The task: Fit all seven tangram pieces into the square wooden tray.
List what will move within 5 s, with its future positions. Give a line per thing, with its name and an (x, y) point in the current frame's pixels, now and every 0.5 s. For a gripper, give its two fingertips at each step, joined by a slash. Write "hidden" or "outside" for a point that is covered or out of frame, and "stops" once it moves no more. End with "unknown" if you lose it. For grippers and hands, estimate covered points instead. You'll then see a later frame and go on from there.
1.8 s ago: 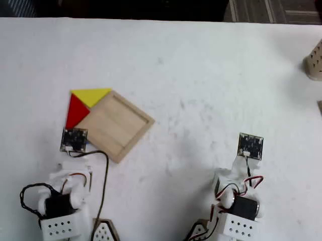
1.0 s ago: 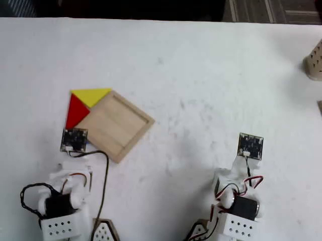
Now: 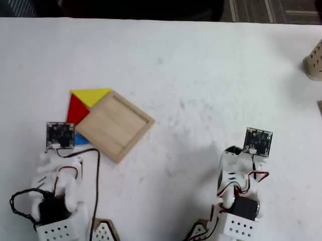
square wooden tray: (115, 127) (115, 127) (115, 127) (115, 127) (115, 127) (123, 122) (144, 123) (163, 133) (167, 134) stops
left gripper: (66, 151)/(62, 151) (55, 139)/(50, 140) (58, 123)/(46, 126) (68, 122)/(48, 129) (77, 120)/(49, 132) (77, 120)/(50, 133) (79, 121)/(51, 133) (87, 124)/(58, 132) (106, 136)/(77, 131) (123, 150)/(98, 132) (119, 149)/(98, 129)
right gripper: (231, 149)/(251, 159) (221, 143)/(243, 153) (190, 148)/(213, 143) (162, 142)/(179, 134) (134, 136)/(145, 125) (143, 127)/(151, 122) (168, 129)/(176, 126) (186, 142)/(195, 140) (192, 143)/(203, 142) (194, 144)/(208, 144) (194, 146)/(208, 145)

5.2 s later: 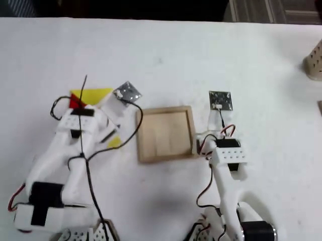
purple triangle: (108, 136) (108, 136) (107, 138) (106, 140) (105, 141) (106, 141) (110, 140) (109, 140) (108, 138) (108, 135) (112, 135)
left gripper: (115, 146)/(96, 126) (118, 148)/(98, 128) (115, 152)/(100, 130) (113, 147)/(101, 132) (116, 141)/(102, 135) (119, 140)/(105, 134) (127, 140)/(109, 132) (132, 142)/(107, 132) (134, 140)/(105, 130) (132, 137)/(104, 127) (130, 135)/(105, 127)
right gripper: (194, 146)/(208, 146) (194, 146)/(208, 146) (194, 146)/(208, 146) (194, 146)/(208, 146) (194, 146)/(208, 146) (194, 146)/(208, 146) (197, 146)/(211, 146) (206, 146)/(218, 147) (209, 146)/(220, 148) stops

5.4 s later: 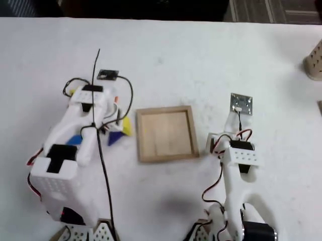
purple triangle: (115, 135) (113, 135) (115, 134) (136, 130) (160, 130) (165, 133) (171, 131) hidden hidden hidden (175, 123)
left gripper: (128, 134)/(106, 127) (126, 135)/(109, 128) (129, 135)/(115, 127) (152, 131)/(138, 123) (177, 131)/(164, 122) (178, 137)/(166, 126) (168, 135)/(163, 130) (172, 141)/(168, 137) (169, 138)/(165, 134) (162, 130)/(158, 127) (166, 125)/(162, 122)
right gripper: (209, 146)/(220, 148) (209, 146)/(220, 148) (209, 146)/(220, 148) (213, 146)/(224, 148) (217, 146)/(228, 149) stops

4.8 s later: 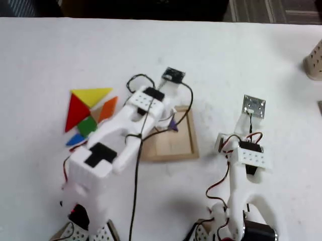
purple triangle: (170, 124) (183, 122) (184, 118) (184, 115) stops
orange parallelogram: (108, 110) (108, 110) hidden hidden hidden (108, 113) (118, 113) (120, 111) (121, 109) (121, 104) (121, 101)
left gripper: (159, 126)/(155, 123) (177, 123)/(173, 120) (155, 118)/(148, 115) (133, 113)/(123, 109) (117, 111)/(105, 108) (121, 114)/(102, 111) (132, 118)/(113, 111) (131, 111)/(112, 111) (131, 104)/(112, 110) (125, 103)/(111, 108) (123, 104)/(113, 107)

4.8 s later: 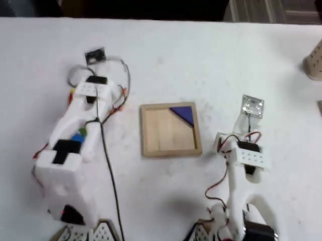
orange parallelogram: (121, 100) (121, 103) hidden (117, 103) (117, 105) (116, 107) (145, 131) hidden (164, 126) (165, 124) (165, 121)
left gripper: (122, 103)/(111, 106) (124, 106)/(115, 108) (141, 104)/(109, 105) (139, 102)/(108, 105) (133, 104)/(109, 105) (126, 106)/(110, 104) (158, 130)/(143, 122) (178, 142)/(153, 127) (181, 147)/(155, 129) (172, 141)/(153, 128) (161, 133)/(151, 126)

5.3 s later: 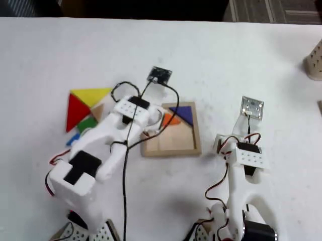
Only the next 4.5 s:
orange parallelogram: (166, 119) (167, 120) (168, 120) (168, 120) (169, 119) hidden (162, 109) stops
left gripper: (154, 128)/(149, 125) (161, 133)/(157, 129) (163, 129)/(158, 126) (163, 126)/(158, 123) (165, 127)/(161, 123) (165, 120)/(160, 116) (132, 113)/(127, 111) (91, 126)/(86, 126) (77, 132)/(67, 133) (81, 134)/(63, 136)

